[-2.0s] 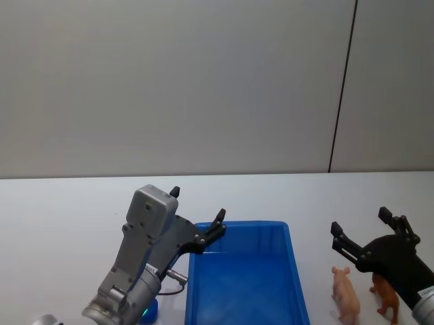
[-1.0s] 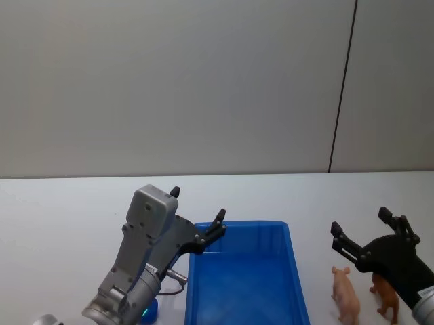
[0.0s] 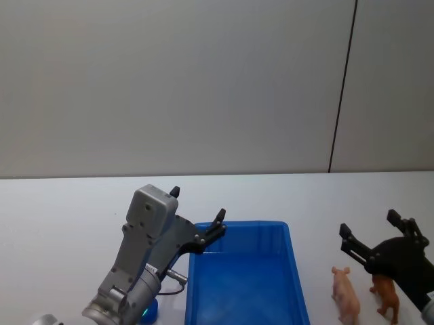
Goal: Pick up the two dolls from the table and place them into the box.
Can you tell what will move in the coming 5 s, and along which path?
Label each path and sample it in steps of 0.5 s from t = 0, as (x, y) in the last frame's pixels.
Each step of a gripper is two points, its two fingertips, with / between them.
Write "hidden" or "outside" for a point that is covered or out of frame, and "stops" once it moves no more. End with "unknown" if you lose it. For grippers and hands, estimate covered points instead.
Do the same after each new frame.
brown toy lion: (384, 290) (384, 290) (384, 290) (384, 290) (384, 290) (376, 277) (362, 255) (347, 233) (294, 227) (239, 290) (239, 292)
robot's right gripper: (342, 228)/(387, 214) (366, 241)/(412, 231) (379, 265)/(425, 257) (374, 292)/(418, 284) (373, 304)/(404, 298) (383, 298)/(396, 296) (379, 276)/(392, 273) (346, 250)/(359, 246) (293, 244)/(304, 239) (260, 254)/(285, 240) (268, 257)/(306, 239)

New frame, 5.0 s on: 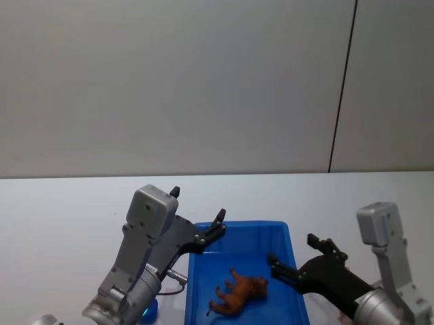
brown toy lion: (239, 292) (239, 292) (239, 292) (239, 292) (239, 292) (239, 292) (239, 292) (239, 292) (231, 299) stops
pink toy pig: (346, 296) (346, 296) (346, 296) (346, 296) (346, 296) (346, 280) (347, 265) (312, 239) (260, 268) stops
robot's right gripper: (268, 257)/(306, 239) (304, 263)/(346, 249) (328, 285)/(371, 274) (327, 301)/(369, 291) (331, 301)/(358, 295) (343, 294)/(359, 290) (338, 271)/(354, 267) (303, 247)/(319, 241) (259, 245)/(284, 232) (256, 247)/(294, 230) (300, 247)/(343, 233)

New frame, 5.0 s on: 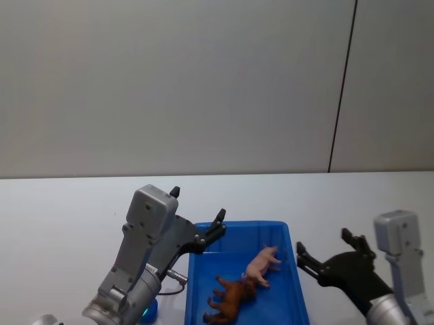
round blue toy: (143, 309) (143, 309) (143, 309) (143, 309) (143, 309) (140, 307) (138, 304) (138, 296) (152, 261) (179, 234) (220, 264)
robot's left gripper: (176, 190)/(219, 212) (176, 190)/(219, 212) (163, 199)/(206, 218) (140, 225)/(183, 241) (125, 255)/(167, 270) (120, 276)/(158, 290) (128, 285)/(149, 292) (130, 281)/(141, 285) (143, 245)/(151, 248) (179, 216)/(185, 219) (220, 202)/(240, 216)
robot's right gripper: (300, 247)/(343, 233) (323, 249)/(368, 237) (330, 249)/(376, 239) stops

